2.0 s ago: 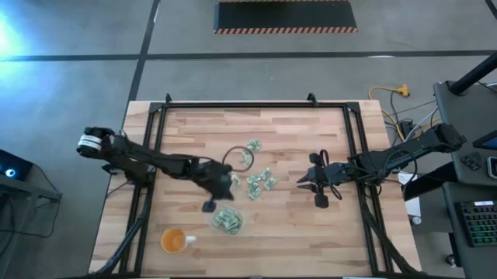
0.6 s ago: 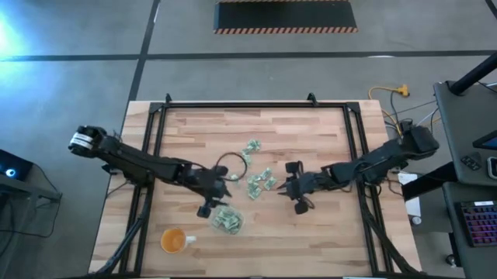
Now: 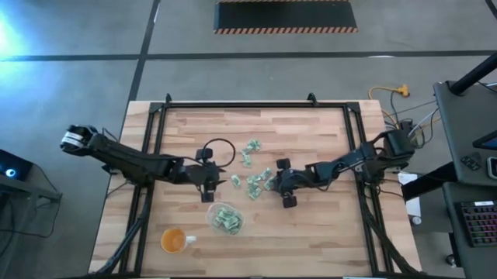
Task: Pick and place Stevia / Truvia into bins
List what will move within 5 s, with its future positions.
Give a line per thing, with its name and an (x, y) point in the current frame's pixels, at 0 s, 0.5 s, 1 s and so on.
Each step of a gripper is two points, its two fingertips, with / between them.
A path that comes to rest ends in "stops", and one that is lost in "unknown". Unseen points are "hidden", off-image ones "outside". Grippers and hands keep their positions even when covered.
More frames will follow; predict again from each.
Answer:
green sweetener packet: (270, 183) (270, 183) (269, 182) (270, 183) (270, 186) (271, 188) (255, 207) (235, 218) (228, 218) stops
robot's left gripper: (225, 171)/(226, 179) (226, 172)/(226, 179) (226, 172)/(226, 179) (226, 172)/(226, 179) (225, 172)/(226, 179) (225, 172)/(226, 179) (225, 172)/(225, 179) (219, 161)/(220, 168) stops
robot's right gripper: (272, 189)/(271, 182) (271, 185)/(270, 176) (272, 185)/(271, 178) (273, 184)/(273, 180) (274, 184)/(274, 182) (268, 190)/(268, 188) (252, 207)/(252, 206) (235, 216)/(235, 215) (227, 216)/(227, 215) (225, 216)/(224, 214) (233, 229)/(228, 223)

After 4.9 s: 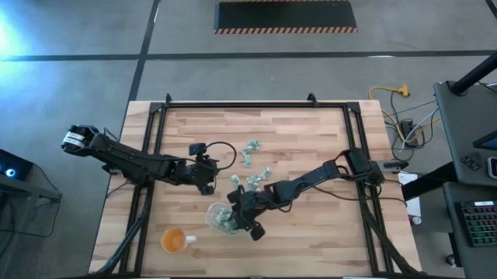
green sweetener packet: (235, 181) (235, 181) (235, 181) (235, 181) (235, 181) (235, 181) hidden (227, 202) (221, 214) stops
robot's left gripper: (219, 161)/(220, 168) (224, 163)/(225, 170) (239, 169)/(239, 176) (236, 174)/(235, 181) (235, 173)/(235, 179) (234, 175)/(234, 176) (238, 175)/(237, 175) (224, 208)/(224, 208) (220, 213)/(220, 213) (224, 208)/(222, 213) (225, 176)/(225, 182)
robot's right gripper: (232, 228)/(228, 221) (254, 216)/(251, 209) (296, 194)/(296, 189) (301, 189)/(301, 185) (299, 190)/(298, 187) (299, 190)/(298, 187) (298, 191)/(298, 187) (297, 191)/(297, 187) (297, 191)/(296, 187) (288, 194)/(287, 190) (273, 182)/(273, 178)

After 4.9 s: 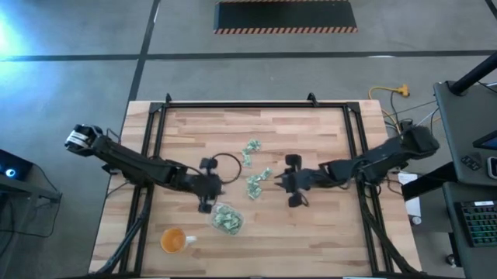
green sweetener packet: (266, 174) (266, 174) (266, 174) (265, 174) (265, 174) (261, 179) (249, 201) (236, 218) (232, 223) stops
robot's left gripper: (226, 186)/(226, 192) (223, 173)/(223, 179) (223, 174)/(224, 179) (223, 174)/(224, 179) (223, 174)/(224, 179) (223, 174)/(223, 179) (217, 164)/(218, 169) (212, 156)/(213, 161) stops
robot's right gripper: (275, 183)/(275, 179) (265, 185)/(263, 178) (264, 180)/(263, 172) (265, 179)/(264, 172) (265, 175)/(265, 175) (260, 179)/(260, 179) (248, 203)/(248, 203) (232, 222)/(232, 222) (230, 225)/(230, 225) (234, 232)/(230, 227) (250, 237)/(242, 229)

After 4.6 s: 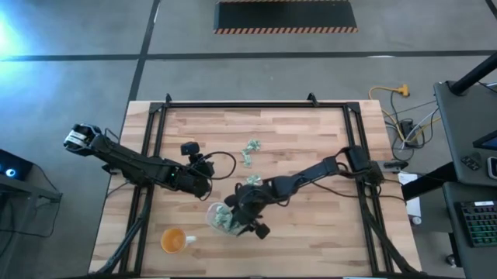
robot's left gripper: (211, 156)/(213, 161) (216, 158)/(217, 163) (236, 173)/(236, 178) (243, 158)/(244, 163) (245, 156)/(248, 159) (250, 159)/(252, 163) (244, 157)/(246, 161) (237, 159)/(240, 163) (238, 162)/(238, 162) (234, 168)/(234, 168) (220, 204)/(220, 204)
robot's right gripper: (236, 236)/(230, 229) (253, 230)/(247, 221) (279, 221)/(275, 213) (289, 193)/(289, 186) (292, 185)/(292, 178) stops

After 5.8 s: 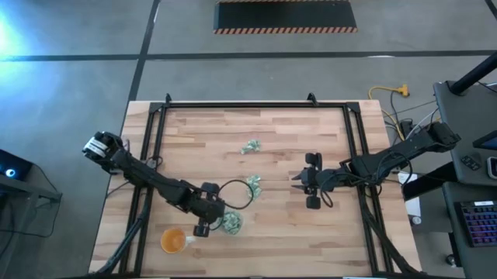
green sweetener packet: (255, 193) (255, 193) (255, 193) (255, 193) (255, 193) (255, 193) (255, 193) (248, 201) (238, 214) (233, 220) (232, 221)
robot's left gripper: (218, 216)/(218, 216) (219, 212)/(217, 217) (222, 178)/(223, 184) (220, 169)/(221, 175) stops
robot's right gripper: (292, 185)/(292, 180) (291, 185)/(291, 181) (283, 201)/(281, 196) (260, 203)/(258, 199) (254, 202)/(253, 199) (254, 198)/(253, 195) (254, 198)/(254, 197) (250, 200)/(250, 200) (236, 216)/(236, 216) (228, 226)/(228, 226) (231, 229)/(231, 229)

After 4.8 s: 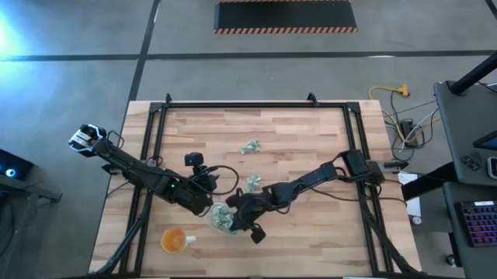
green sweetener packet: (253, 187) (253, 187) (253, 187) (253, 187) hidden hidden (253, 187) (249, 197) (239, 215) (228, 217) (229, 219)
robot's left gripper: (217, 168)/(218, 174) (217, 168)/(218, 174) (217, 168)/(218, 174) (217, 168)/(219, 174) (218, 166)/(220, 172) (217, 165)/(219, 170) (217, 165)/(219, 170) (217, 165)/(219, 170) (217, 164)/(218, 169) (213, 157)/(215, 161) (213, 156)/(215, 161)
robot's right gripper: (230, 230)/(230, 230) (231, 229)/(231, 229) (234, 232)/(229, 226) (245, 236)/(239, 228) (255, 207)/(252, 199) (254, 190)/(252, 185) (255, 187)/(255, 183) (253, 192)/(253, 192) (237, 216)/(237, 216) (226, 218)/(226, 218) (235, 221)/(232, 214)

